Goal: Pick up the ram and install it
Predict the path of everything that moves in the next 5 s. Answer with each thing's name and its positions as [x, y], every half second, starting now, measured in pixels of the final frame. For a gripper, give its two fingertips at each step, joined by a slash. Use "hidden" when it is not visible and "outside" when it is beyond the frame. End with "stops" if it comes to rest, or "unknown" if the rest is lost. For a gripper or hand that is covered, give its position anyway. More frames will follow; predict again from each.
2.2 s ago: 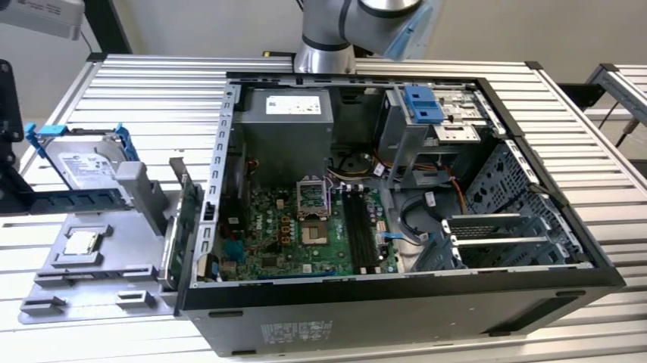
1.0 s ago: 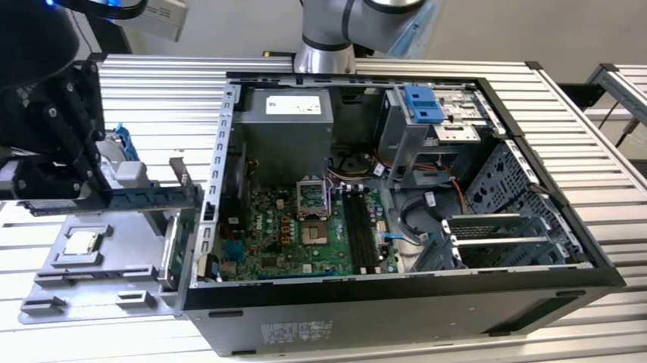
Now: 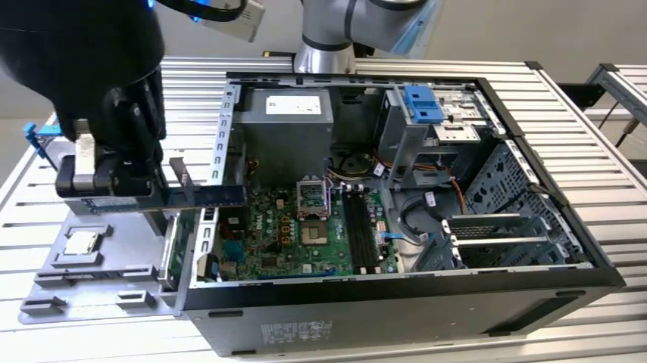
blue RAM stick: [165, 200] [195, 198] [223, 197] [246, 196] [264, 196] [275, 196] [297, 194] [322, 193] [350, 193] [364, 192] [379, 191]
gripper: [155, 208]/[155, 208] [184, 206]/[184, 206] [212, 205]/[212, 205] [238, 203]/[238, 203] [255, 203]/[255, 203] [264, 202]/[264, 202] [287, 201]/[287, 201] [313, 199]/[313, 199] [339, 198]/[339, 198] [364, 196]/[364, 196] [386, 195]/[386, 195]

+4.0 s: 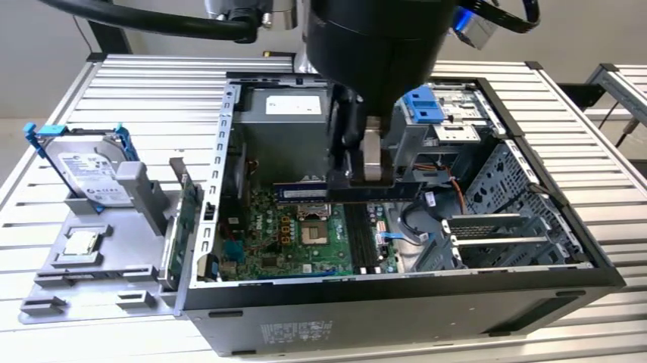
blue RAM stick: [350, 193] [364, 192] [379, 191] [393, 191] [408, 190] [412, 184] [409, 174] [405, 160] [399, 144] [395, 130] [393, 125]
gripper: [339, 198]/[339, 198] [364, 196]/[364, 196] [386, 195]/[386, 195] [399, 194]/[399, 194] [403, 194]/[403, 194] [404, 194]/[404, 194] [399, 181]/[399, 181] [393, 163]/[393, 163] [388, 146]/[388, 146] [383, 131]/[383, 131] [382, 128]/[382, 128]

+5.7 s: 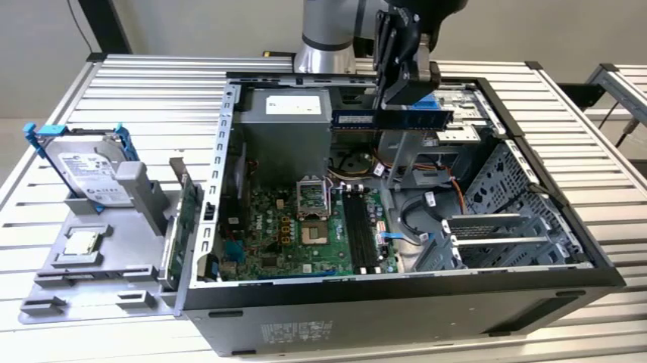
gripper: [380, 123]/[380, 123] [379, 120]/[379, 120] [377, 112]/[377, 112] stops

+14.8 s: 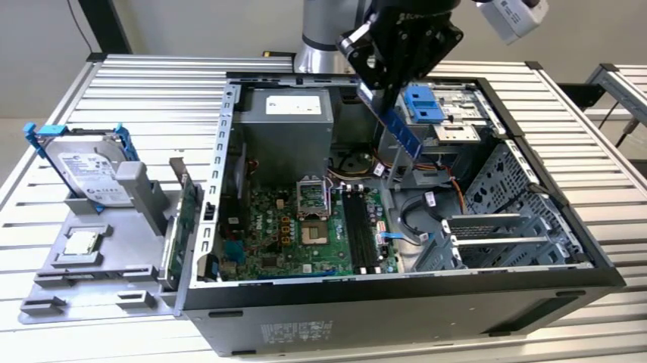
blue RAM stick: [388, 119] [388, 121] [387, 122] [387, 125] [387, 127] [386, 130] [385, 135] [384, 142] [383, 148] [382, 155] [381, 161]
gripper: [381, 111]/[381, 111] [382, 112]/[382, 112] [382, 113]/[382, 113] [382, 115]/[382, 115] [382, 117]/[382, 117] [382, 118]/[382, 118] [381, 122]/[381, 122] [380, 128]/[380, 128] [379, 134]/[379, 134] [377, 140]/[377, 140] [377, 145]/[377, 145]

